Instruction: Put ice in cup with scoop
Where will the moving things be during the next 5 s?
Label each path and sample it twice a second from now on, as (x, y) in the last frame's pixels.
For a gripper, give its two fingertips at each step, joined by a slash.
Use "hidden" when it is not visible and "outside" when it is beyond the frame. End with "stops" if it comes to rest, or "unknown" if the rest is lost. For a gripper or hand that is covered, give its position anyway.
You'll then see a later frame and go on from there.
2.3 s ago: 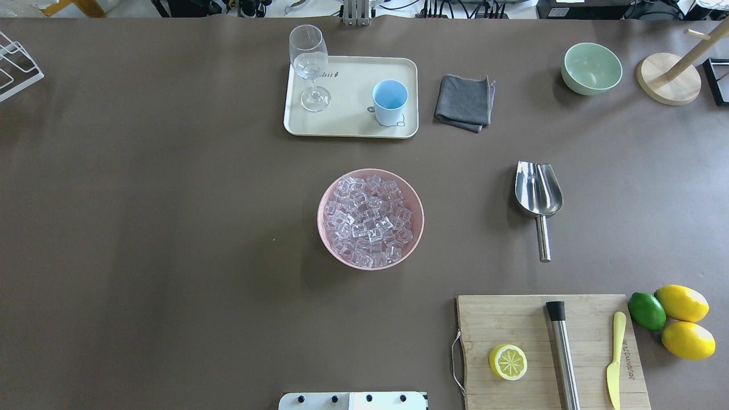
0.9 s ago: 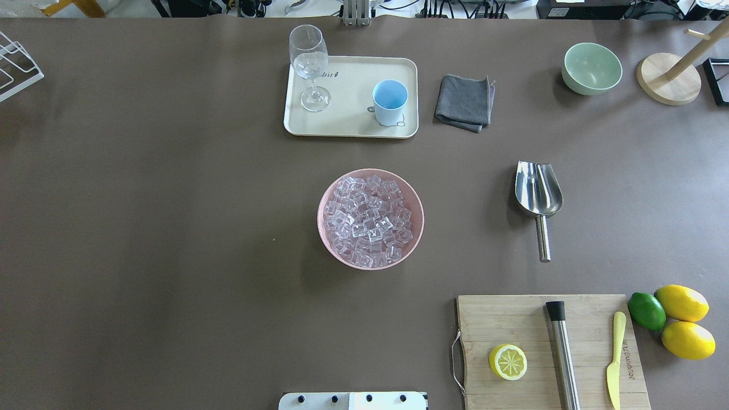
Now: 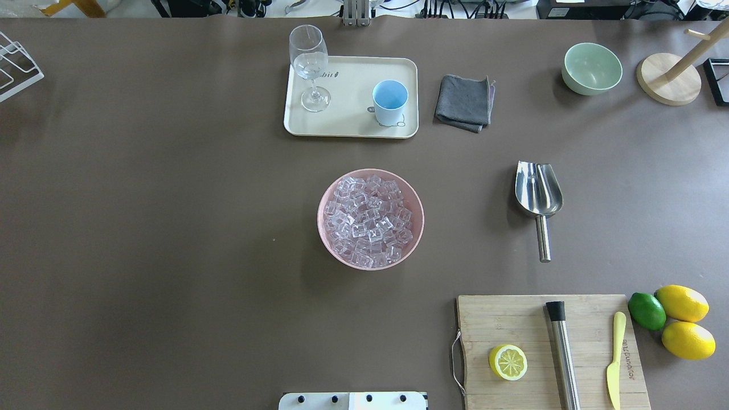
metal scoop: (539, 203) (539, 203) (539, 203) (539, 203) (539, 203) (538, 203) (535, 203) (532, 203) (539, 190) (565, 156) (602, 118)
robot's left gripper: outside outside outside/(5, 169) (28, 167)/(55, 199) (83, 189)/(103, 226) (103, 190)/(119, 230) (154, 224)/(161, 269) (201, 226)/(208, 270) (236, 234)/(241, 277) (266, 227)/(270, 269) (288, 220)/(292, 260)
robot's right gripper: outside (660, 183)/(708, 188) (577, 206)/(623, 212) (533, 229)/(577, 235) (521, 245)/(564, 249) (515, 253)/(554, 257) (520, 256)/(542, 258) (525, 259)/(534, 259) (532, 253)/(541, 253) (565, 224)/(574, 222) (633, 179)/(641, 174)

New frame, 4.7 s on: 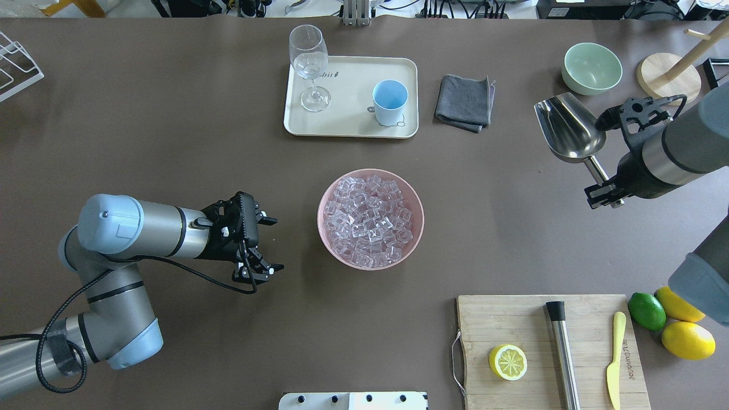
metal scoop: (578, 140) (609, 116) (609, 133) (600, 155) (590, 177) (564, 186) (532, 190) (505, 189) (478, 189) (453, 189) (437, 194)
robot's left gripper: (274, 224)/(278, 266) (291, 218)/(296, 258) (296, 215)/(301, 255) (302, 209)/(308, 249) (309, 206)/(317, 246) (306, 211)/(313, 251) (302, 215)/(308, 256) (296, 224)/(301, 265) stops
robot's right gripper: (588, 206)/(597, 204) (645, 175)/(653, 170) (668, 183)/(673, 175) (688, 177)/(691, 168) (680, 191)/(679, 181) (655, 205)/(652, 195) (610, 197)/(608, 187) (561, 194)/(560, 185) (538, 195)/(539, 186) (518, 202)/(520, 193) (502, 209)/(505, 200)

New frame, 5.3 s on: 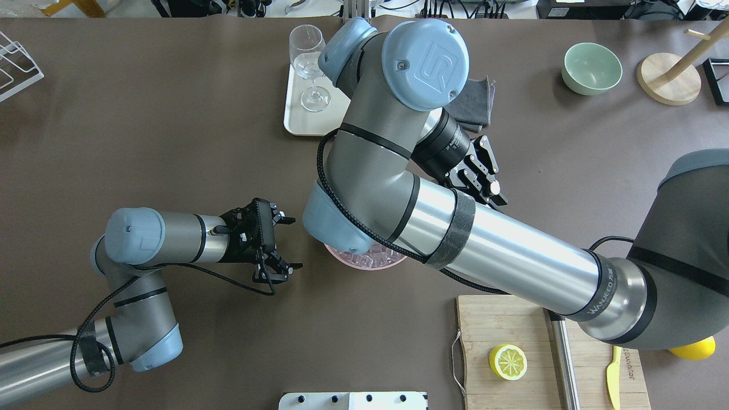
metal scoop: (426, 198) (415, 210) (409, 217) (406, 220) (404, 222) (403, 225) stops
clear ice cube: hidden hidden hidden hidden (313, 190) (323, 178) (326, 172) stops
clear ice cube: hidden hidden hidden hidden (349, 175) (352, 175) (349, 174) (342, 171) (336, 168) stops
clear ice cube: hidden hidden hidden hidden (337, 187) (339, 186) (338, 185) (335, 183) (332, 182) (327, 182) (320, 184)
robot's left gripper: (293, 223)/(299, 264) (294, 221)/(300, 262) (297, 213)/(304, 254) (300, 209)/(308, 250) stops
robot's right gripper: (498, 216)/(501, 207) (489, 232)/(493, 222) (487, 242)/(490, 232) (479, 242)/(482, 233) (476, 241)/(478, 232) (485, 245)/(487, 236) (481, 243)/(482, 234) (483, 244)/(484, 235) (480, 243)/(481, 234) (475, 242)/(475, 233) (474, 243)/(474, 234)

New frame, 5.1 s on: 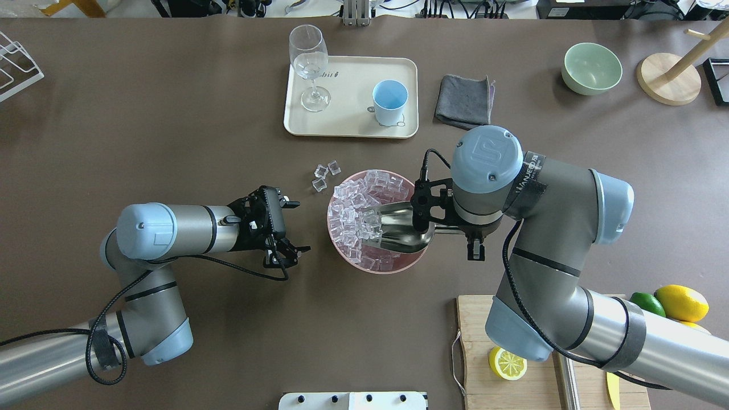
metal scoop: (408, 228) (406, 231) (405, 235) (402, 242) (400, 245) (403, 236) (428, 198) (450, 165) (464, 140) (478, 116) (439, 100)
small heap of clear ice cubes: (366, 226) (365, 229) (364, 235) (364, 243) (364, 246) (369, 236) (399, 196) (425, 160) (443, 131) (461, 103) (426, 87)
robot's left gripper: (298, 207)/(306, 247) (297, 206)/(305, 246) (297, 206)/(305, 246) (297, 206)/(305, 246) (296, 206)/(305, 245) (296, 206)/(305, 245) (295, 206)/(303, 245) (287, 199)/(296, 238) (269, 193)/(279, 232) (227, 183)/(236, 221) (131, 176)/(142, 212)
robot's right gripper: (473, 243)/(473, 234) (468, 242)/(468, 233) (467, 251)/(466, 243) (465, 258)/(464, 249) (460, 264)/(460, 255) (465, 260)/(465, 251) (488, 230)/(489, 221) (521, 202)/(523, 194) (526, 194)/(532, 188) (502, 184)/(510, 181) (455, 164)/(465, 163)

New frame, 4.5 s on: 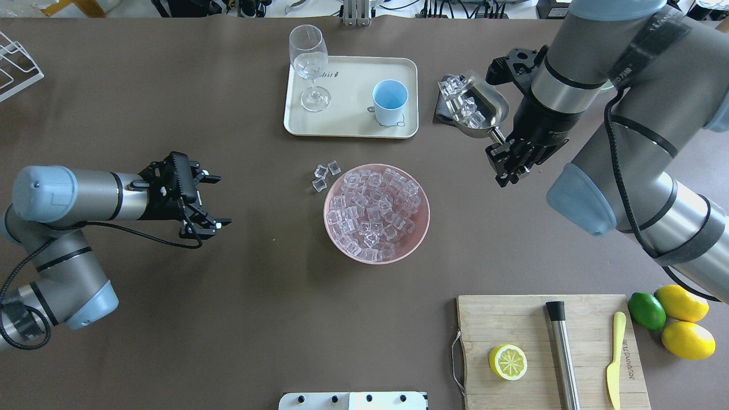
metal scoop: (480, 114) (435, 99) (423, 103) (412, 116) (400, 123) (396, 127) (398, 128) (400, 128) (414, 131) (465, 142) (504, 161)
small heap of clear ice cubes: (462, 100) (423, 85) (413, 90) (401, 102) (390, 108) (387, 110) (388, 108) (389, 103) stops
robot's left gripper: (221, 183)/(230, 221) (122, 176)/(133, 212) (30, 178)/(50, 209) outside outside outside outside outside outside outside outside
robot's right gripper: (499, 184)/(508, 181) (451, 163)/(461, 161) (433, 161)/(442, 161) (420, 173)/(430, 173) (401, 174)/(412, 175) (401, 177)/(412, 178) (398, 177)/(408, 179) (399, 174)/(409, 176) (415, 182)/(425, 184) (478, 209)/(488, 209) (518, 228)/(529, 228)

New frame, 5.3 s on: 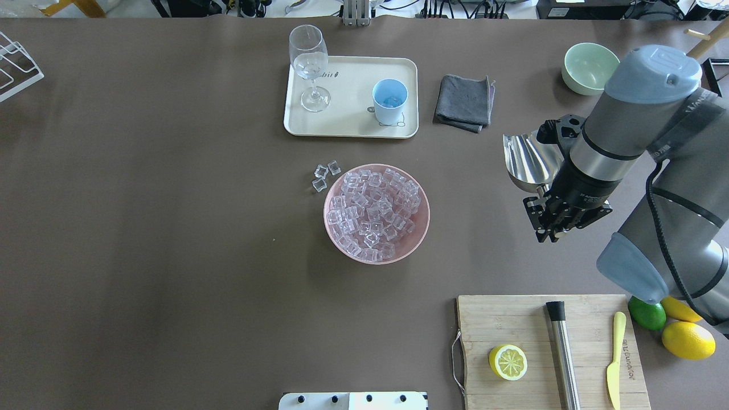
metal scoop: (531, 174) (541, 188) (535, 196) (532, 201) (531, 202) (529, 202) stops
robot's right gripper: (538, 239)/(548, 239) (540, 251)/(549, 252) (529, 259)/(537, 259) (527, 263)/(535, 263) (527, 263)/(536, 264) (524, 262)/(532, 262) (521, 262)/(530, 262) (511, 261)/(541, 262) (507, 260)/(546, 261) (516, 248)/(557, 249) (542, 223)/(587, 221)

